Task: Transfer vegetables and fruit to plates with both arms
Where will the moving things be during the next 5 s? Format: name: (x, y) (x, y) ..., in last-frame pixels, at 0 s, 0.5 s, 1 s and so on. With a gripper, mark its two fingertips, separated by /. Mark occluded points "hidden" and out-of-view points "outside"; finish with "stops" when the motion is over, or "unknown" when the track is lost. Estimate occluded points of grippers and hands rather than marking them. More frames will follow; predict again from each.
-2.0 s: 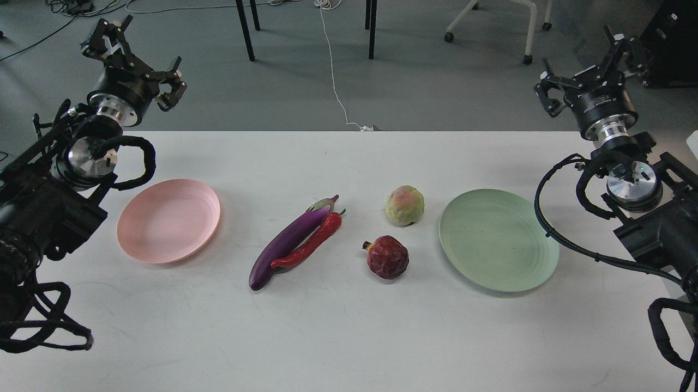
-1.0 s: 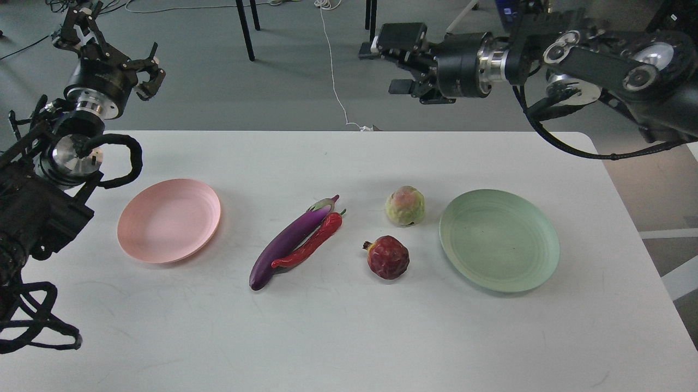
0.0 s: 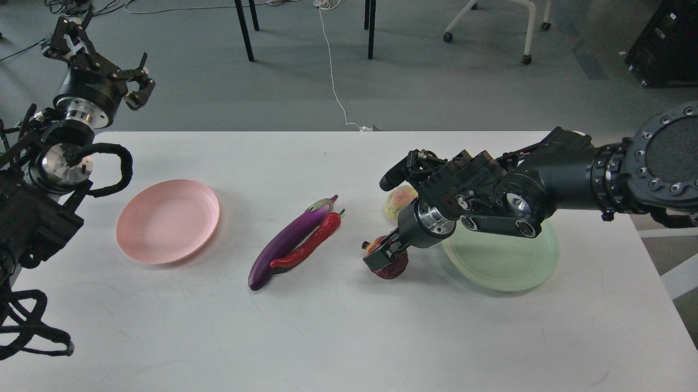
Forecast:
dark red pomegranate: (386, 257) (401, 255) (494, 243) (518, 260) stops
green-pink peach: (405, 206) (405, 206) (405, 206) (405, 206) (405, 206) (398, 205) (394, 205) (394, 202) (438, 194) (496, 213) (499, 219)
robot's left gripper: (91, 16)/(143, 52) (87, 18)/(139, 54) (88, 17)/(140, 53) (86, 16)/(138, 52) (88, 17)/(140, 53) (90, 19)/(141, 55) (86, 18)/(138, 54) (85, 18)/(137, 54) (79, 17)/(132, 54) (92, 20)/(142, 57) (175, 11)/(198, 60)
robot's right gripper: (370, 262)/(393, 241) (372, 235)/(385, 225) (485, 235)/(503, 224) (482, 244)/(514, 229) (405, 212)/(435, 194) (388, 215)/(416, 196) (381, 212)/(410, 192) (385, 210)/(401, 199) (441, 181)/(456, 173) (483, 212)/(518, 202) (487, 113)/(521, 121)

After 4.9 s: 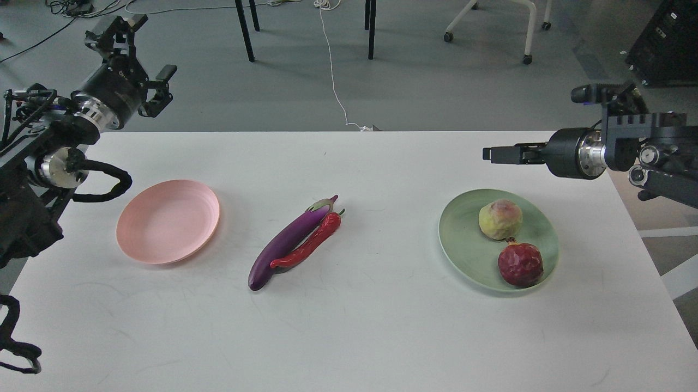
purple eggplant: (289, 240) (289, 240) (289, 240) (287, 240) (278, 217) (195, 209) (154, 215) stops
red chili pepper: (312, 242) (312, 242) (312, 242) (311, 241) (313, 242) (313, 242) (313, 242) (313, 242) (313, 242) (313, 242) (308, 228)
robot's left gripper: (156, 17)/(183, 64) (307, 97)/(284, 113) (325, 211)/(305, 190) (310, 235)/(299, 224) (300, 218)/(298, 216) (202, 177)/(198, 175) (186, 206)/(165, 197) (214, 151)/(192, 141) (331, 225)/(317, 205) (318, 245)/(311, 234) (311, 235)/(311, 234)
robot's right gripper: (485, 140)/(520, 142) (553, 30)/(538, 79) (635, 40)/(583, 78) (635, 46)/(583, 83) (631, 48)/(579, 85) (632, 48)/(581, 86) (626, 49)/(576, 87) (629, 49)/(579, 87) (653, 55)/(602, 93) stops

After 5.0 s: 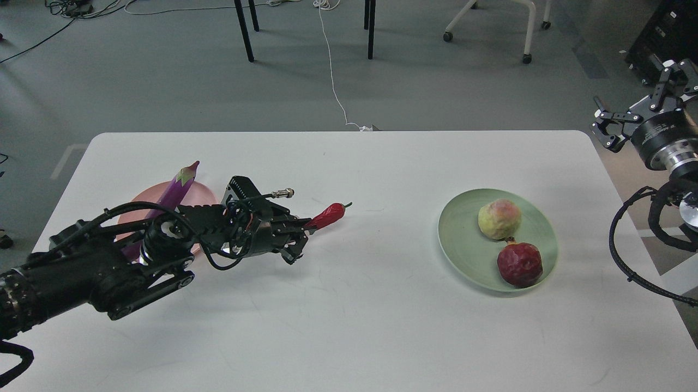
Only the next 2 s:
red chili pepper: (308, 228) (233, 218) (181, 216) (183, 221) (184, 225)
robot's left gripper: (310, 232)/(309, 231) (217, 201)/(215, 199) (193, 224)/(169, 209) (184, 136)/(154, 142) (106, 43)/(134, 86)
robot's right gripper: (652, 57)/(600, 95) (652, 52)/(599, 90) (651, 46)/(598, 85) (669, 26)/(612, 66) (670, 8)/(607, 45)

